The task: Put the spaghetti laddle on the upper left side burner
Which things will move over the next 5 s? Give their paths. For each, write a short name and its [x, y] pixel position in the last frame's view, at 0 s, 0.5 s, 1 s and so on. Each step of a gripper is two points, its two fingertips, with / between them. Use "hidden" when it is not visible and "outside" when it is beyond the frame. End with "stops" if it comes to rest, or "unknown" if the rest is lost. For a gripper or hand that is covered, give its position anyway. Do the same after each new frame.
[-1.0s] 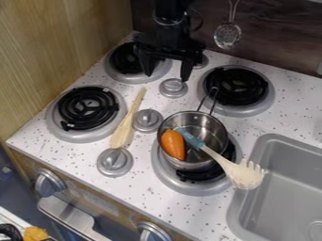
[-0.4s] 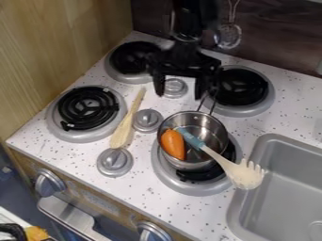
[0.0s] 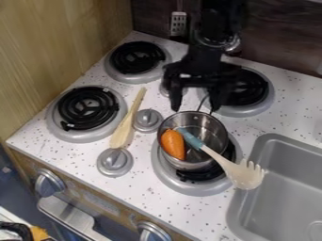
white spaghetti ladle with blue handle: [223, 161] [223, 161] [223, 161] [223, 161] [222, 162] [220, 163] [218, 164] [223, 163] [237, 144] [245, 106] [199, 80]
black robot gripper: [176, 111]/[215, 111] [171, 130]/[209, 126] [169, 137]/[205, 130] [172, 139]/[207, 131] [181, 144]/[213, 134] [184, 151]/[213, 140] [188, 158]/[214, 146] [193, 158]/[209, 147] [202, 141]/[208, 132] [204, 106]/[210, 100] [170, 84]/[176, 75]

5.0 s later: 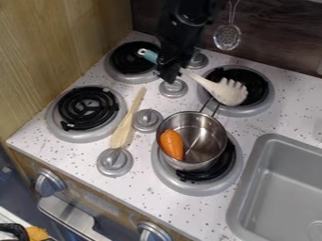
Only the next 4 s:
white spaghetti ladle with blue handle: [199, 80] [175, 65] [143, 71] [130, 73] [130, 73] [129, 76] [128, 78] stops
black robot gripper: [170, 84]/[176, 75] [150, 75]/[154, 69] [121, 82]/[125, 75] [111, 87]/[113, 77] [113, 91]/[112, 75] [114, 91]/[112, 75] [114, 91]/[113, 74] [125, 95]/[135, 80] [142, 103]/[170, 90]

